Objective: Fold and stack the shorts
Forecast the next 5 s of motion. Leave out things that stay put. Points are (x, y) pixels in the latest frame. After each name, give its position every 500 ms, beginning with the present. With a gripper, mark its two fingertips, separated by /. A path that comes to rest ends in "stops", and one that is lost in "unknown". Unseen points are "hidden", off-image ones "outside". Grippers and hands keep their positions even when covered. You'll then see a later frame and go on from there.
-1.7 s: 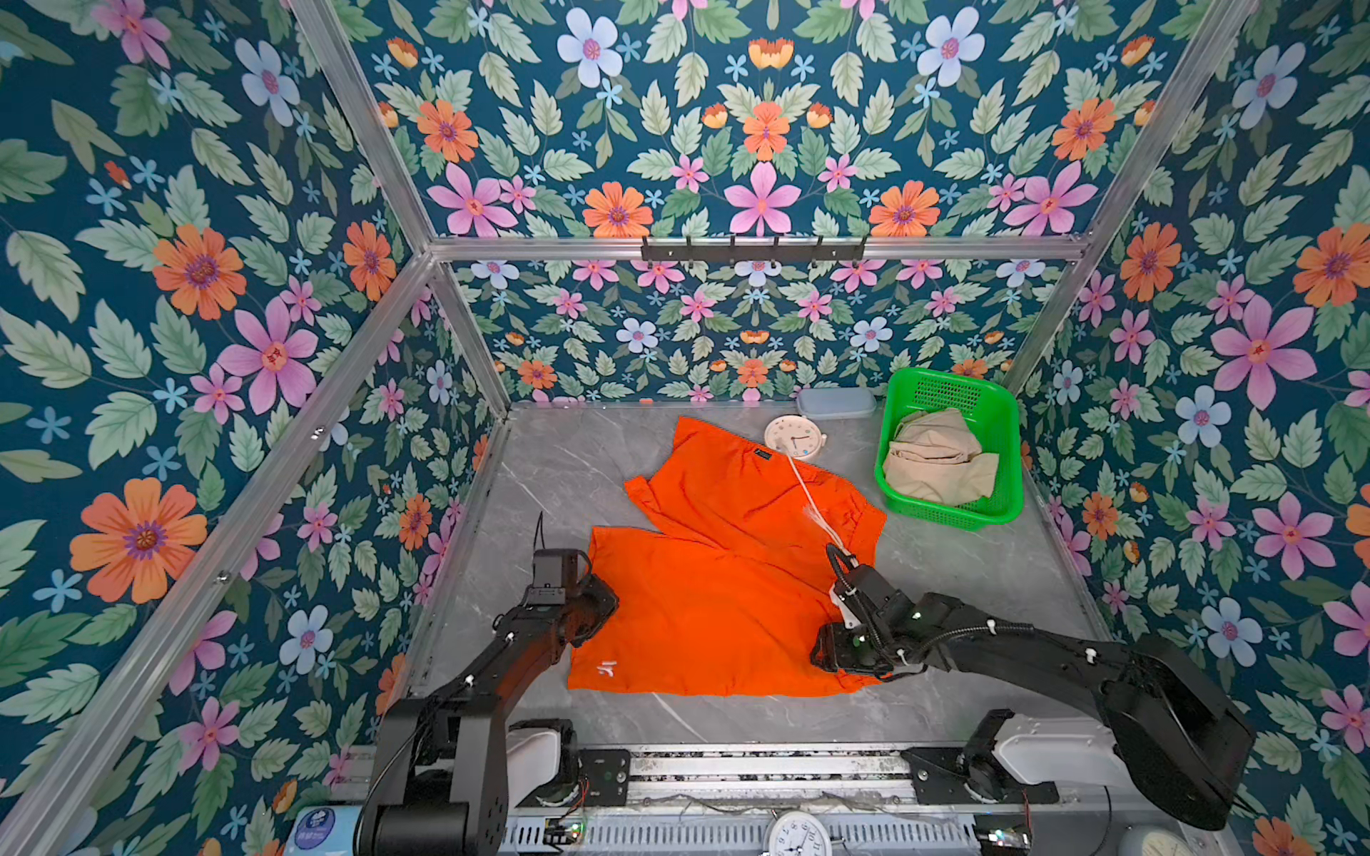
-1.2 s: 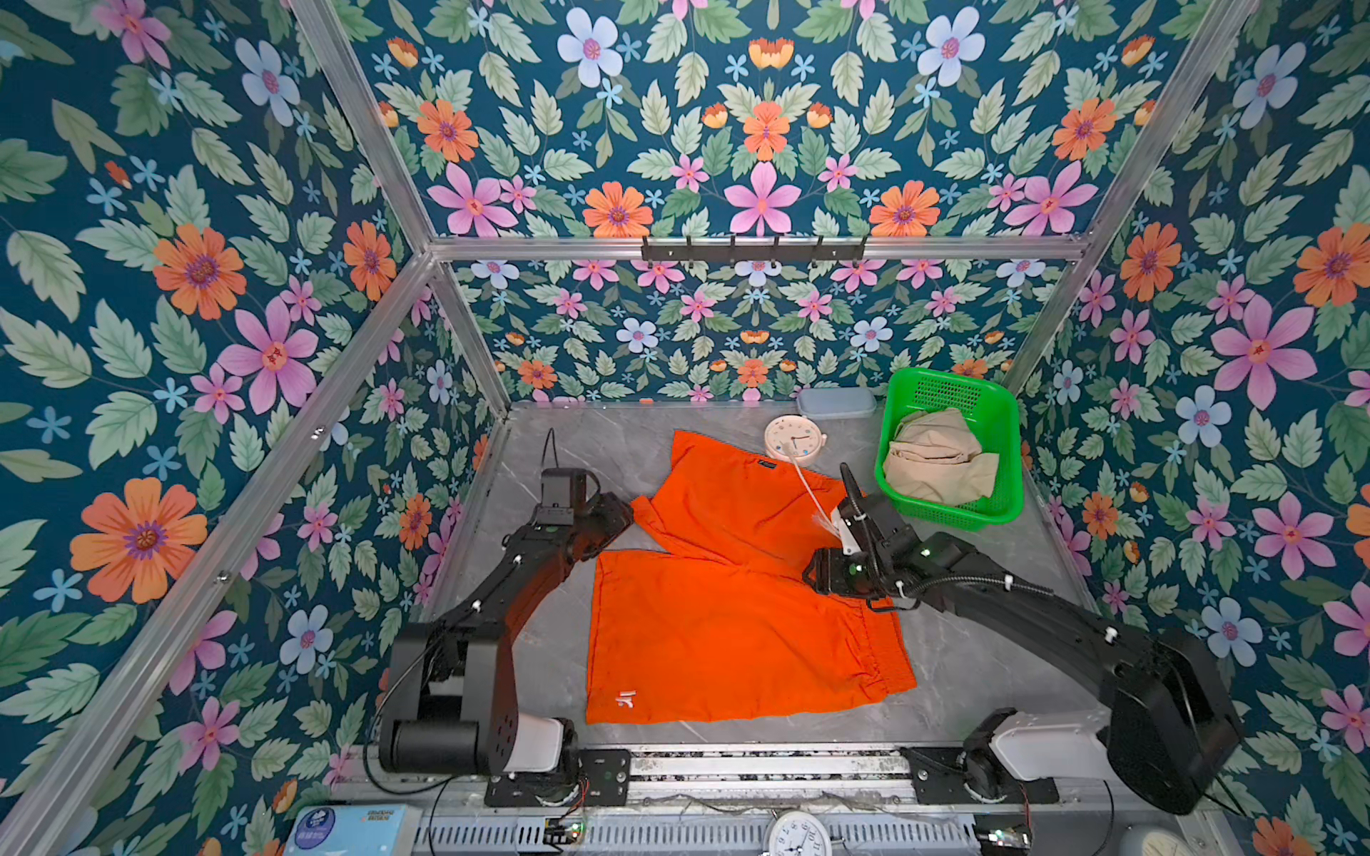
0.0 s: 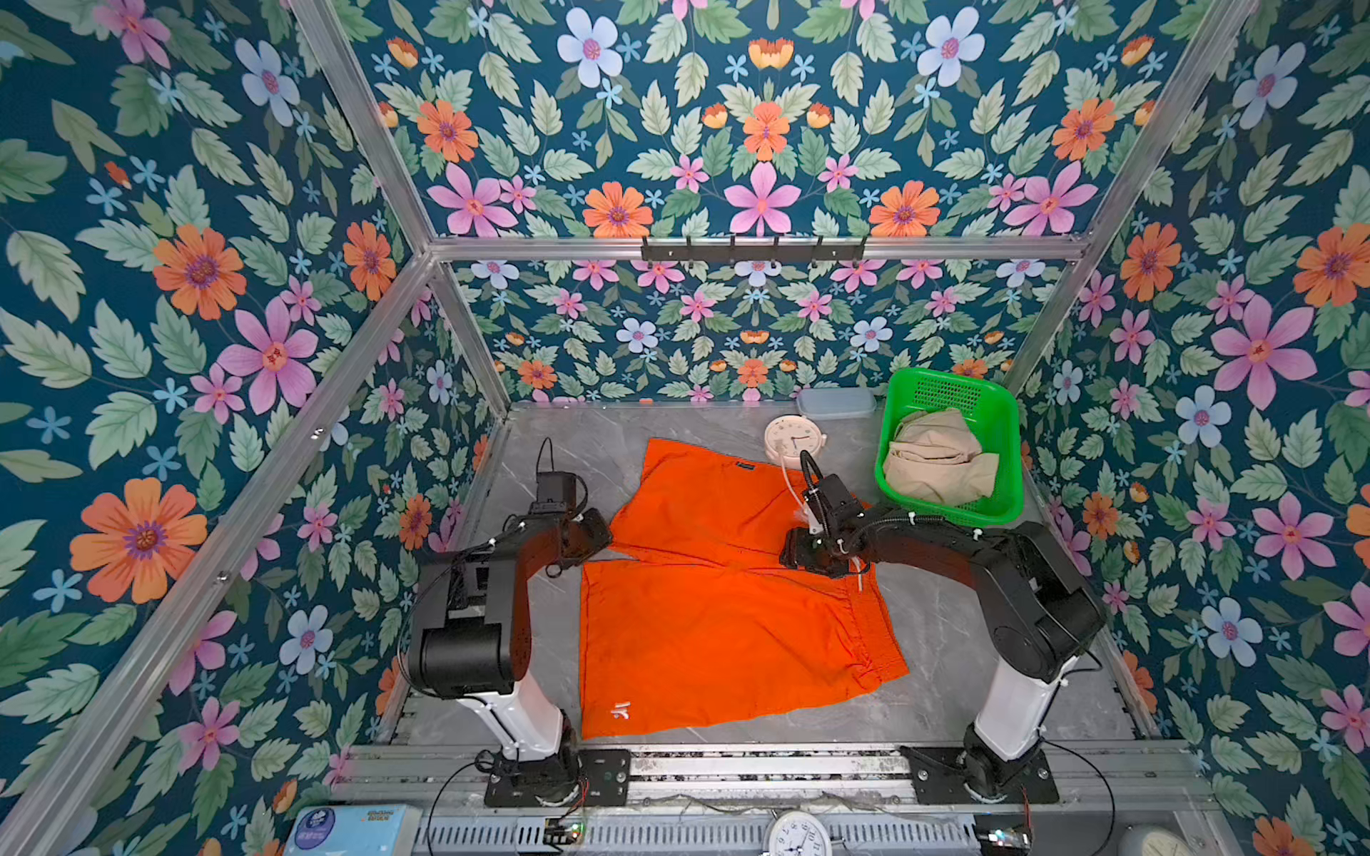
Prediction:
orange shorts: (736, 595) (735, 596) (734, 596) (732, 597) (727, 595) (721, 593) (719, 593) (717, 591) (718, 579) stops
robot's left gripper: (593, 545)/(607, 535) (611, 469)/(631, 462) (636, 451)/(657, 449) (653, 439)/(667, 438) (652, 405)/(652, 405) (627, 415)/(645, 417) (615, 465)/(634, 462) (620, 530)/(636, 524) (602, 514)/(620, 507) (613, 482)/(637, 478) (621, 533)/(644, 526)
robot's right gripper: (781, 559)/(809, 565) (749, 524)/(777, 526) (750, 535)/(777, 536) (750, 544)/(777, 546) (751, 549)/(778, 551) (736, 530)/(764, 533) (751, 498)/(779, 503) (764, 498)/(790, 503) (778, 475)/(804, 481) (805, 479)/(831, 487) (870, 596)/(898, 616)

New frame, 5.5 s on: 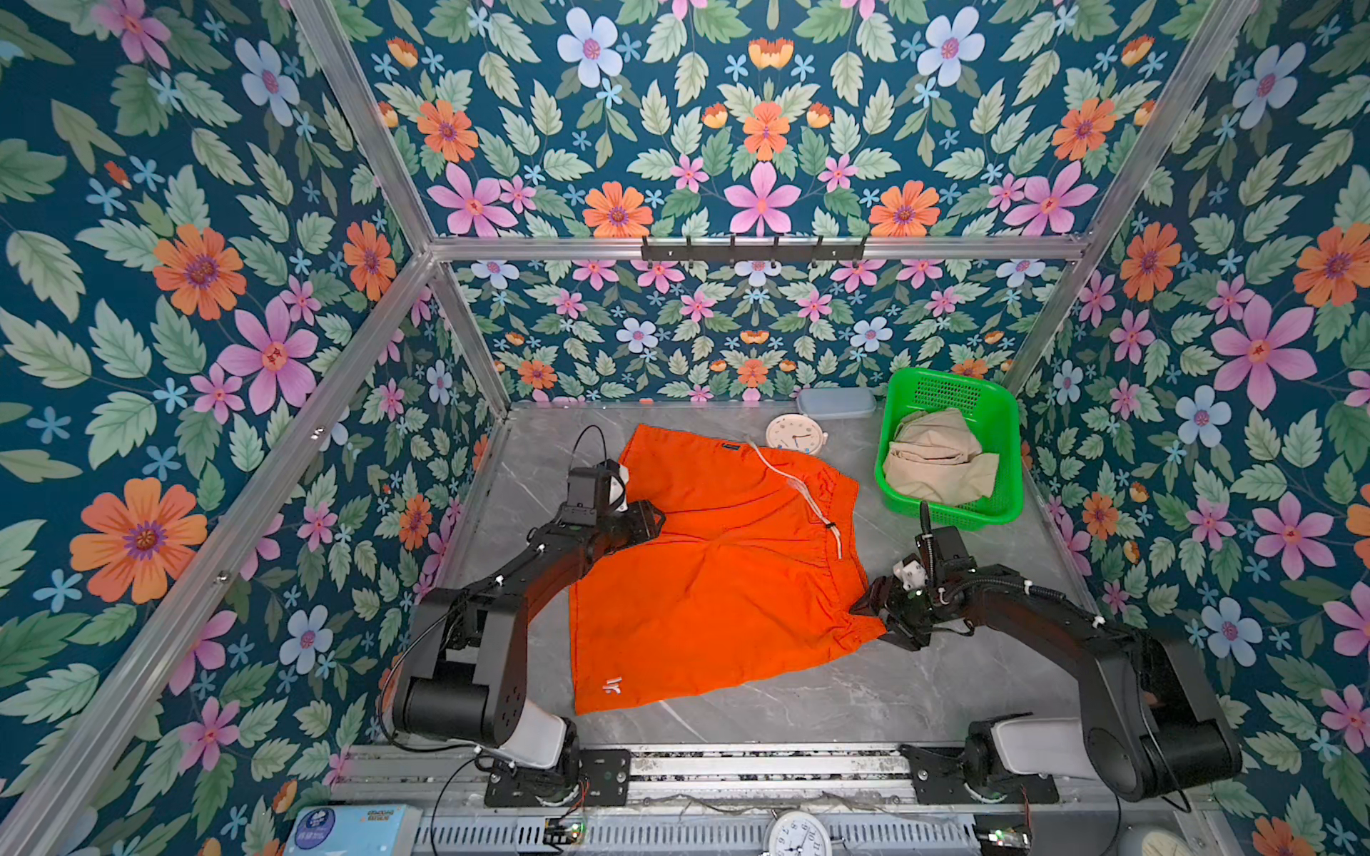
orange shorts: (719, 571) (711, 569) (711, 569) (715, 551) stops
robot's left gripper: (645, 524)/(665, 517) (720, 492)/(740, 490) (792, 485)/(810, 485) (802, 470)/(820, 469) (788, 474)/(808, 473) (706, 513)/(731, 504) (619, 573)/(639, 551) (589, 608)/(608, 582) (576, 636)/(593, 608) (564, 670)/(580, 642) (569, 662)/(572, 657)
robot's right gripper: (850, 612)/(874, 635) (851, 623)/(857, 629) (850, 627)/(854, 630) (847, 616)/(851, 619) (844, 604)/(847, 607) (842, 602)/(845, 605) (838, 604)/(842, 607) stops

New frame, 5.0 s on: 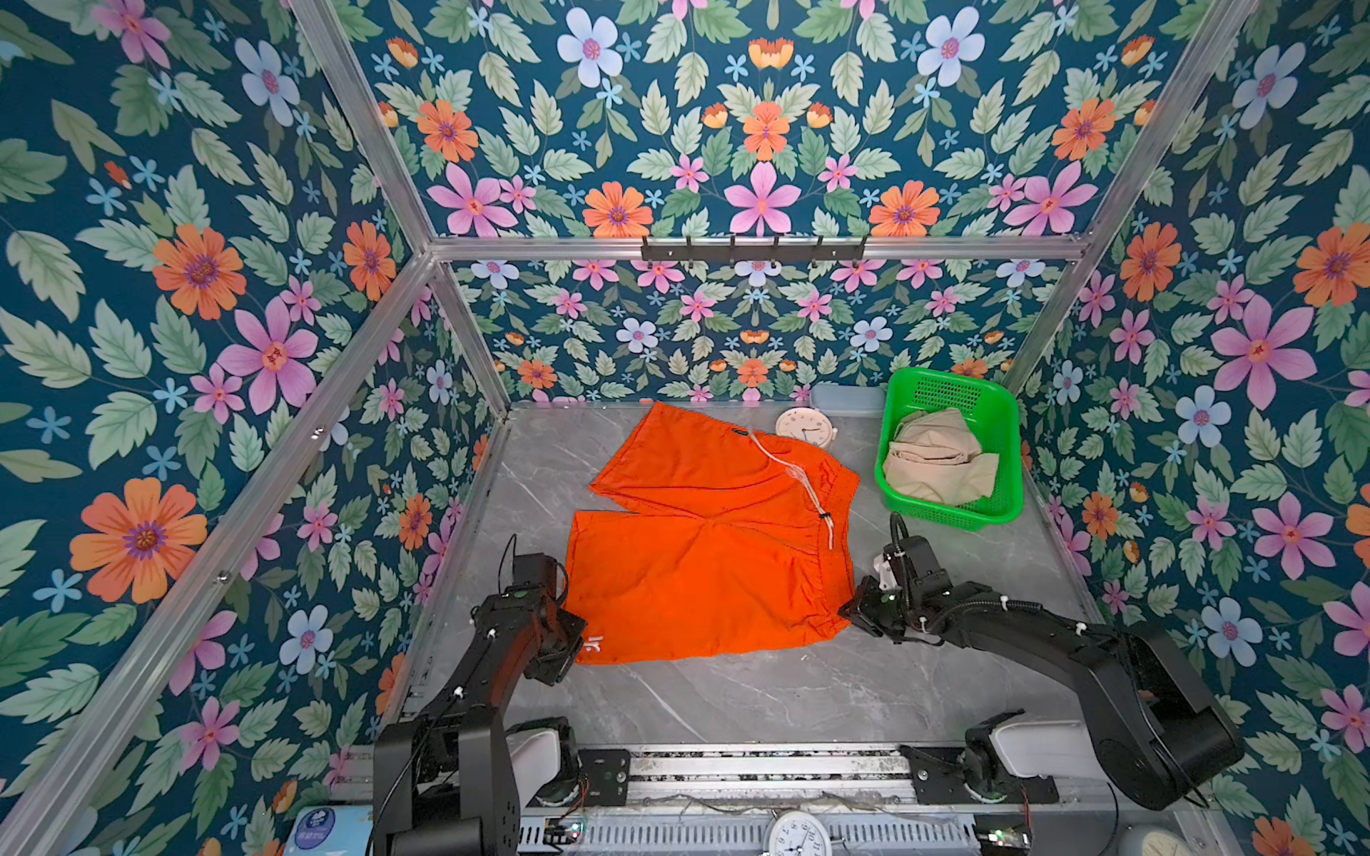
orange shorts: (711, 541) (714, 545) (720, 547) (726, 543) (730, 533) (730, 526) (731, 518) (732, 513) stops
robot's left gripper: (569, 662)/(572, 657) (559, 638)/(559, 637) (548, 619)/(548, 619) (537, 583)/(537, 583) (546, 529)/(546, 529) (582, 466)/(582, 466) (612, 431)/(612, 431) (615, 410)/(615, 410) stops
robot's right gripper: (839, 613)/(842, 616) (842, 625)/(845, 628) (850, 646)/(853, 648) (848, 651)/(851, 653) (845, 635)/(847, 638) (845, 614)/(847, 617) (853, 584)/(855, 587) stops

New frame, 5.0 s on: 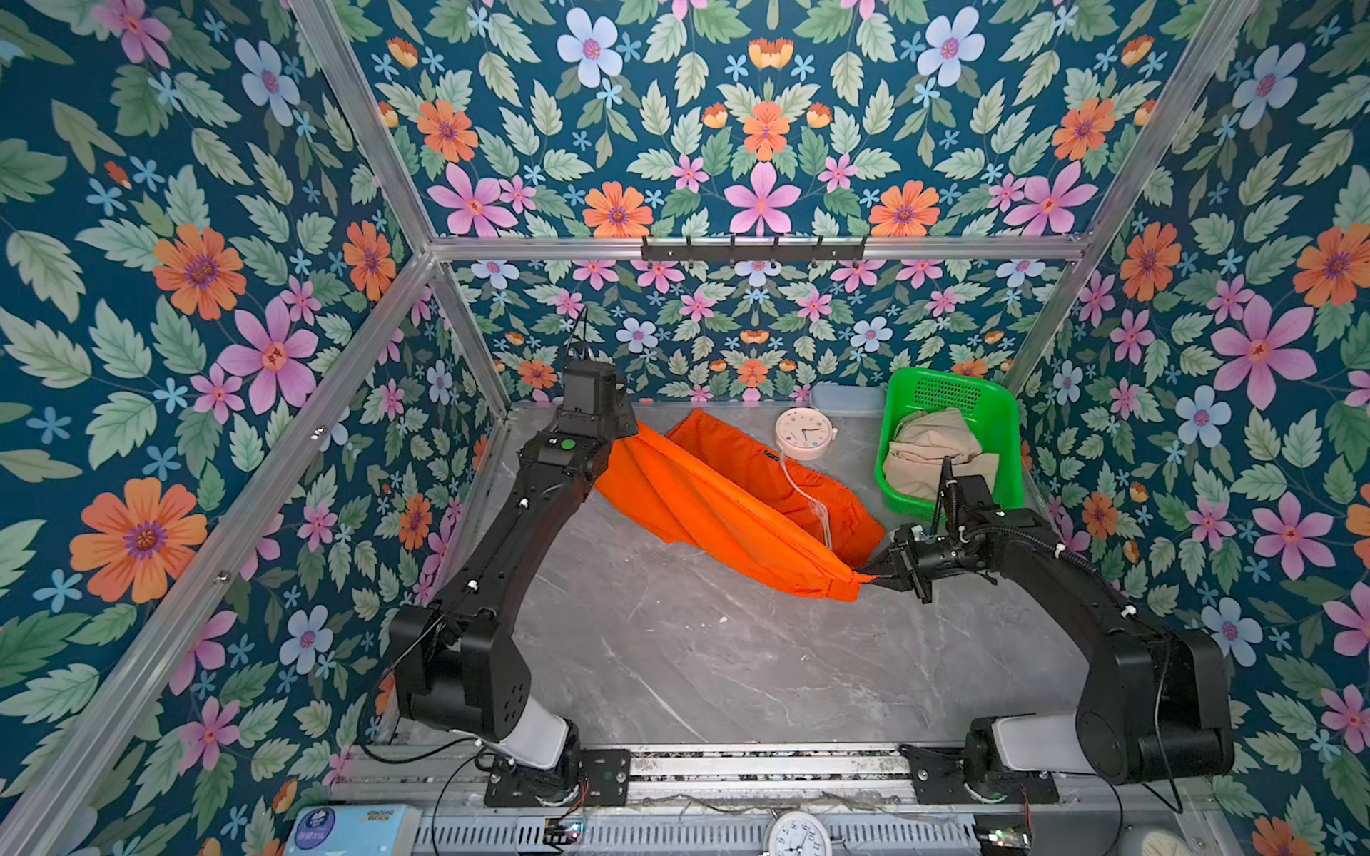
orange shorts: (734, 507) (734, 509) (739, 508) (742, 507) (741, 507) (742, 513) (750, 543) (758, 563) stops
robot's left gripper: (605, 405)/(605, 405) (628, 402)/(628, 402) (656, 404)/(656, 404) (648, 405)/(675, 399) (644, 449)/(668, 444) (638, 499)/(659, 489) (615, 561)/(637, 547) (662, 463)/(684, 470) (750, 493)/(752, 518) (755, 503)/(754, 525) (758, 499)/(758, 499)
robot's right gripper: (854, 573)/(855, 576) (854, 567)/(855, 570) (860, 557)/(861, 560) (871, 536)/(880, 564) (873, 517)/(890, 542) (797, 550)/(816, 566) (832, 598)/(855, 613) (868, 544)/(889, 561) (911, 549)/(929, 572) (900, 560)/(921, 582) (903, 568)/(906, 571)

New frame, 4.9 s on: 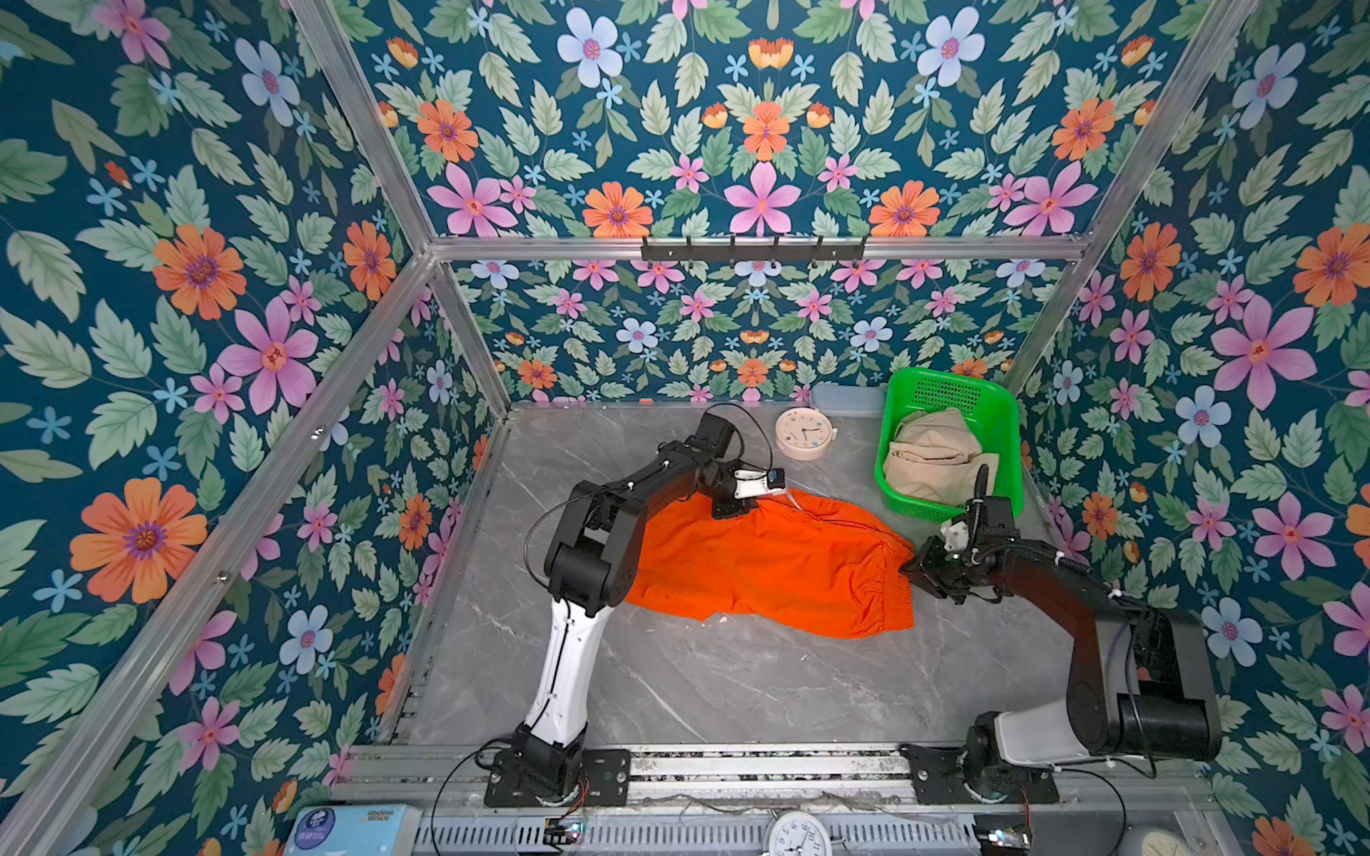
robot's left gripper: (758, 505)/(758, 506) (761, 464)/(763, 470) (736, 435)/(754, 463) (676, 515)/(707, 526) (642, 571)/(676, 574) (662, 543)/(698, 552) (847, 566)/(859, 605) (889, 619)/(888, 660) (884, 624)/(886, 645) (883, 615)/(886, 629) (880, 594)/(887, 617)
robot's right gripper: (899, 569)/(907, 577) (908, 554)/(909, 555) (879, 536)/(892, 545) (812, 548)/(826, 555) (822, 590)/(836, 597) (875, 558)/(891, 571) (957, 557)/(963, 578) (949, 565)/(955, 586) (944, 573)/(951, 600) (906, 588)/(913, 625) (896, 588)/(898, 595)

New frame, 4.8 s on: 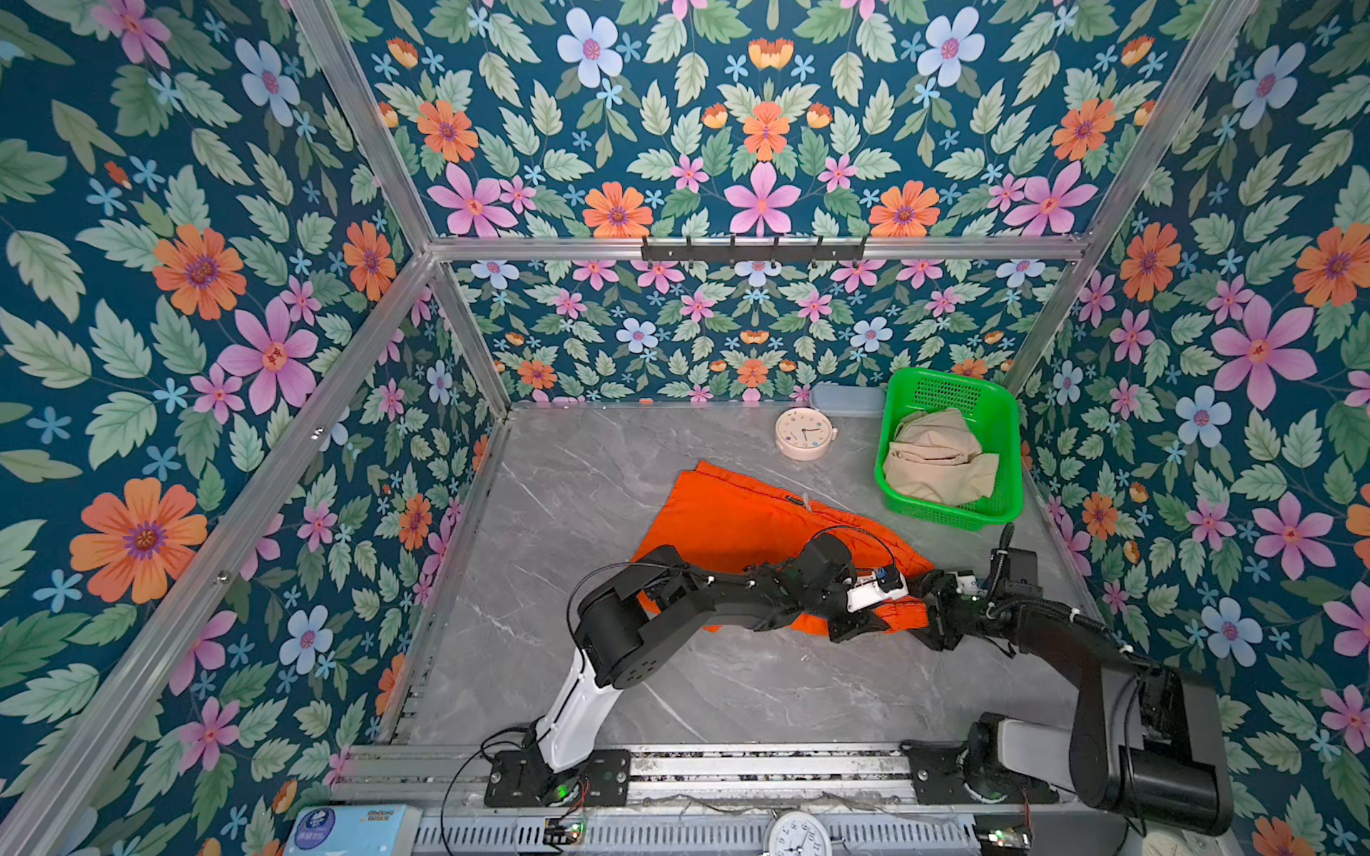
orange shorts: (775, 554) (794, 563) (796, 561) (787, 563) (780, 568) (779, 569) (777, 566) (745, 555) (666, 520) (626, 494) (593, 473)
robot's left gripper: (884, 612)/(888, 626) (825, 532)/(840, 549) (695, 532)/(715, 531) (703, 557)/(711, 555) (710, 552)/(715, 551) (684, 527)/(700, 522) (741, 525)/(751, 525) (700, 543)/(711, 542) (597, 503)/(612, 500) (552, 462)/(567, 459) (568, 472)/(584, 468)
robot's right gripper: (890, 586)/(897, 619) (915, 571)/(919, 575) (902, 517)/(909, 519) (822, 498)/(829, 497) (764, 526)/(770, 525) (727, 529)/(754, 527) (820, 550)/(844, 561) (821, 575)/(844, 587) (787, 554)/(809, 564) (799, 554)/(821, 563) (811, 534)/(834, 545)

